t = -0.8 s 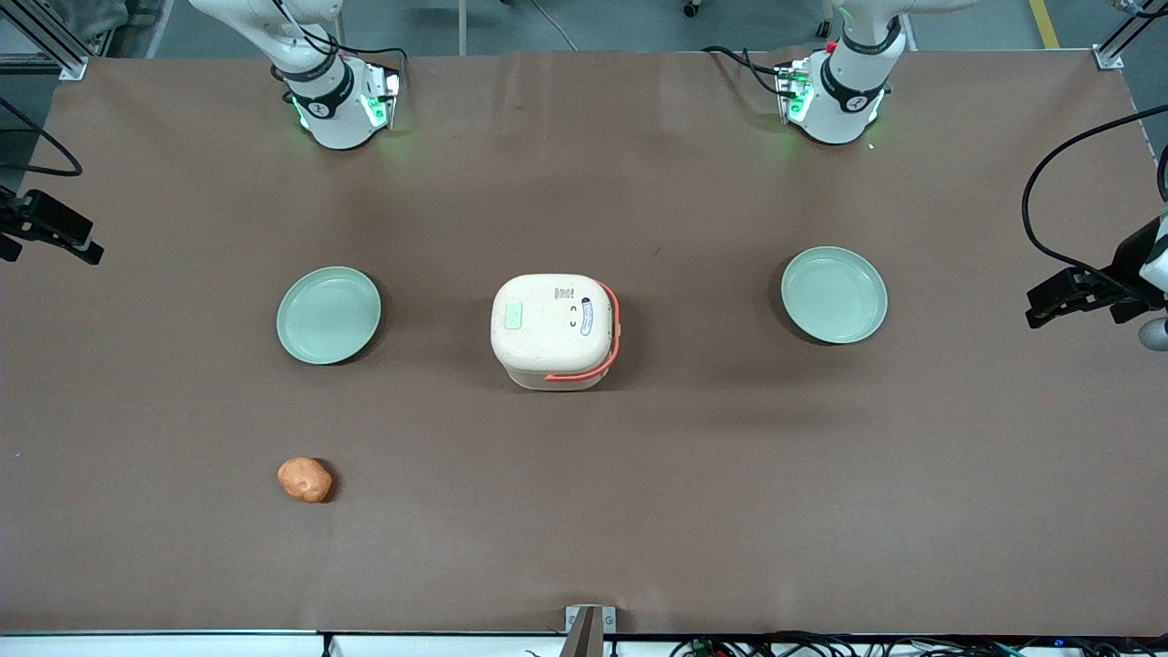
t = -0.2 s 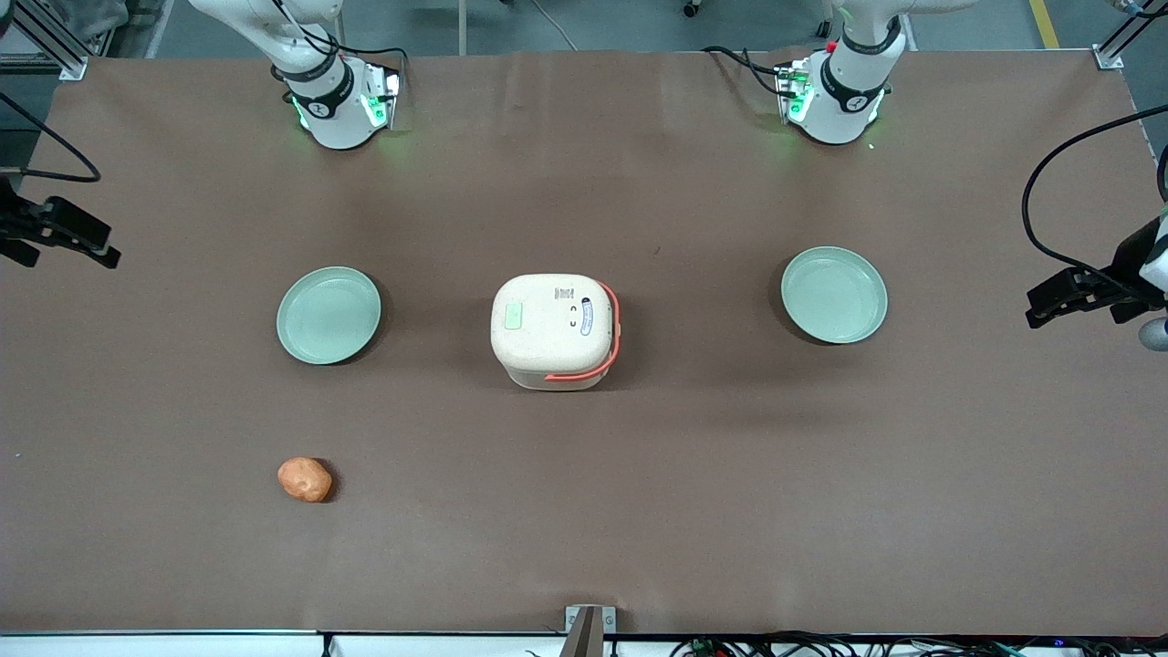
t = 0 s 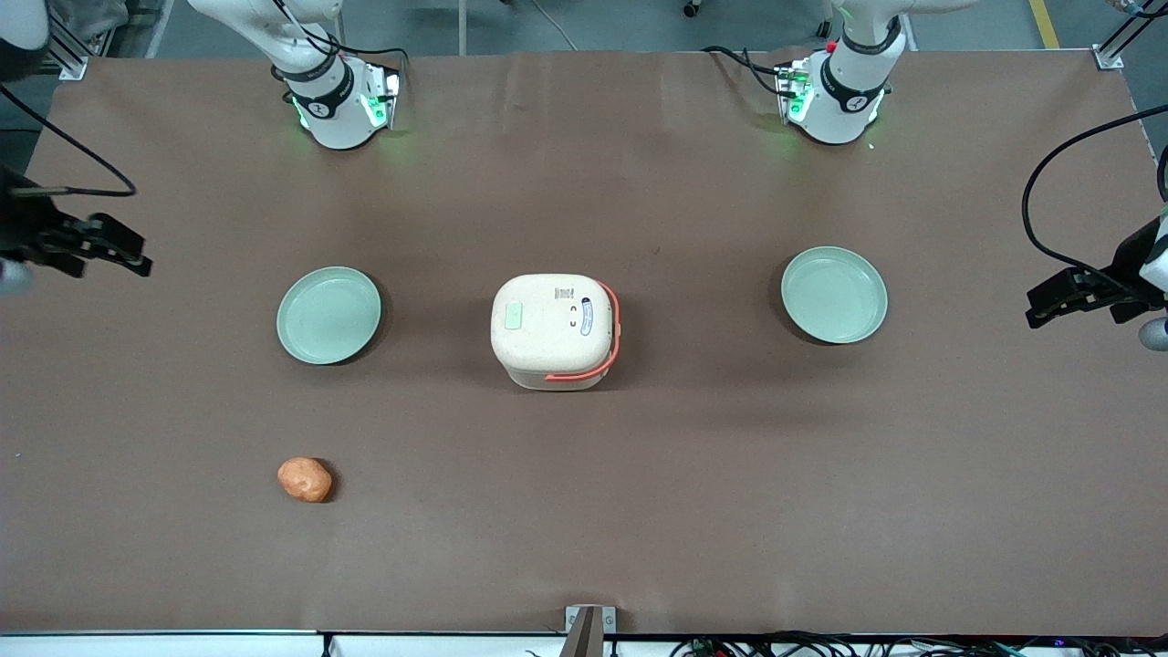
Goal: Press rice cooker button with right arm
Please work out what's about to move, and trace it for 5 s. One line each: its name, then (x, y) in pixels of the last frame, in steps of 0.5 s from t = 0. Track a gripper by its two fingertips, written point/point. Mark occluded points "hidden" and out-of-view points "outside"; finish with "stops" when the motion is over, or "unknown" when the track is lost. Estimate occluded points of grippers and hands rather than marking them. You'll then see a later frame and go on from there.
white rice cooker lid: (553, 321) (553, 321) (553, 321) (553, 321) (553, 321) (553, 321) (554, 317) (571, 308) (600, 299) stops
gripper: (87, 271)/(150, 270) (302, 299)/(308, 297) (454, 300)/(455, 300) (513, 307)/(513, 307) (512, 312)/(512, 312) (515, 314)/(515, 314) (511, 309)/(512, 309) (430, 290)/(432, 290) (269, 311)/(285, 315) (115, 291)/(172, 312) outside/(70, 280)

